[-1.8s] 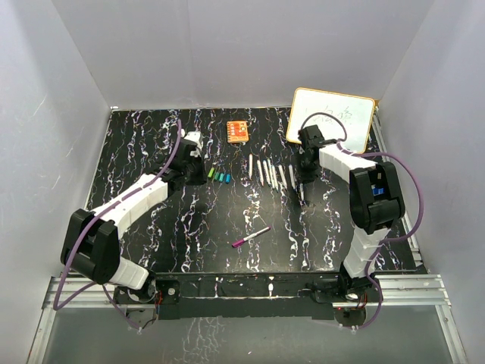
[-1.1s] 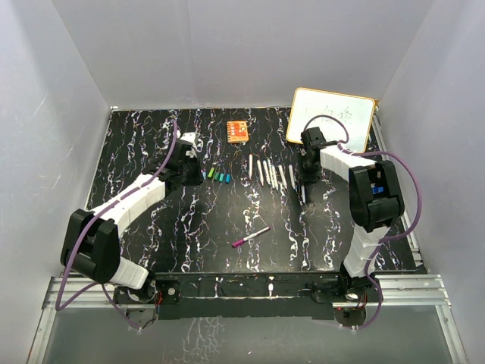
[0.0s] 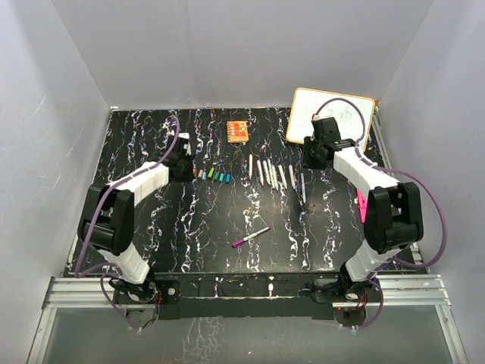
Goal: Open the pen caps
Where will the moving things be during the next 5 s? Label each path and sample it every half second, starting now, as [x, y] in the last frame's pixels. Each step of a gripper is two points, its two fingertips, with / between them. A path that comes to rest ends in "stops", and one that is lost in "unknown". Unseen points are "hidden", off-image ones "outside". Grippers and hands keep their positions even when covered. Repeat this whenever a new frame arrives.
left gripper: [186, 180]/[190, 180] [181, 178]/[185, 177] [180, 176]/[184, 176] [180, 176]/[184, 176] [179, 167]/[187, 166] [178, 169]/[192, 166] [214, 211]/[232, 200] [237, 238]/[256, 221] [251, 252]/[272, 231] [252, 250]/[272, 231] [244, 251]/[263, 233]
right gripper: [303, 167]/[314, 168] [298, 171]/[308, 172] [291, 172]/[302, 173] [289, 173]/[300, 175] [288, 174]/[300, 177] [283, 173]/[300, 177] [283, 163]/[303, 171] [293, 160]/[314, 170] [300, 160]/[321, 170] stops

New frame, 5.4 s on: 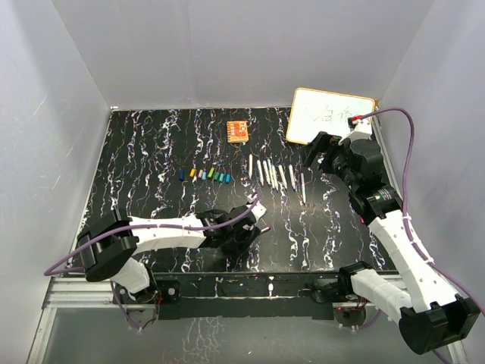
white pen with magenta tip: [254, 236] [253, 232] [253, 228] [249, 216] [242, 189] [256, 180] [264, 173] stops
magenta pen cap: hidden hidden hidden hidden [236, 206] [252, 196] [263, 188] [263, 189] [264, 191] [264, 193] hidden
left gripper: [239, 252]/[252, 239] [238, 247]/[248, 238] [238, 242]/[244, 237] [236, 233]/[241, 229] [231, 214]/[236, 209] [249, 204]/[253, 199] [260, 197]/[264, 192] [261, 197]/[265, 192] [262, 197]/[266, 192] [263, 195]/[267, 190] [265, 194]/[269, 190]
right gripper: [302, 161]/[322, 171] [301, 160]/[321, 170] [299, 160]/[319, 169] [294, 161]/[313, 170] [281, 165]/[300, 174] [266, 168]/[282, 177] [256, 173]/[269, 180] [258, 173]/[266, 178] stops

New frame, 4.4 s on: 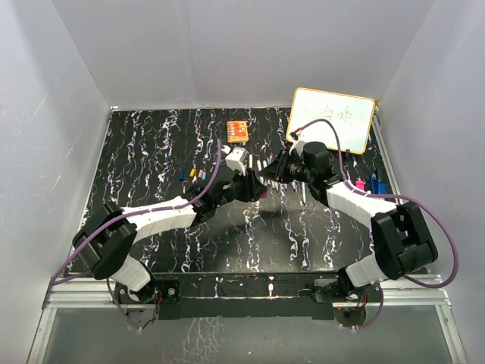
white pen with magenta tip: [265, 173] [265, 173] [265, 173] [259, 161] [270, 128] [280, 130] [295, 132] [300, 140] [302, 149] [298, 164] [297, 173]
magenta pen cap: [264, 193] hidden hidden hidden hidden hidden hidden hidden hidden [235, 180] [235, 180]
left gripper: [262, 196]/[267, 190] [265, 195]/[268, 190] [266, 194]/[269, 190] [257, 191]/[260, 187] [251, 216]/[254, 212] [245, 200]/[250, 197] [236, 182]/[241, 181] stops
right gripper: [259, 173]/[264, 177] [259, 173]/[264, 177] [259, 173]/[264, 177] [250, 168]/[255, 172] [266, 125]/[272, 129] [276, 127]/[281, 131] [290, 132]/[296, 135] [296, 139]/[301, 142] [297, 149]/[303, 151] [295, 163]/[300, 165] [294, 172]/[299, 173]

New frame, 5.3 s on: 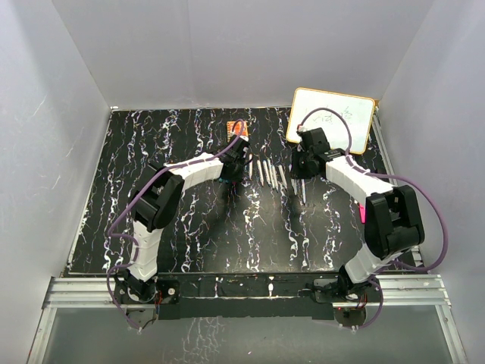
white pen with magenta tip: [296, 177] [305, 182] [313, 185] stops
left gripper: [233, 181]/[237, 181] [234, 175]/[242, 175] [228, 165]/[236, 165] [225, 167]/[233, 167] [224, 171]/[232, 171] [224, 171]/[232, 171] [224, 171]/[232, 171] [223, 171]/[235, 171] [212, 171]/[229, 170] [190, 186]/[208, 180] [166, 206]/[183, 195]
right gripper: [293, 175]/[299, 177] [302, 180]/[307, 180] [311, 183]/[316, 184] [312, 185]/[317, 185] [311, 186]/[315, 186] [310, 186]/[314, 186] [308, 185]/[314, 185] [306, 162]/[317, 164] [300, 148]/[318, 156] [312, 153]/[330, 164] [326, 160]/[342, 174]

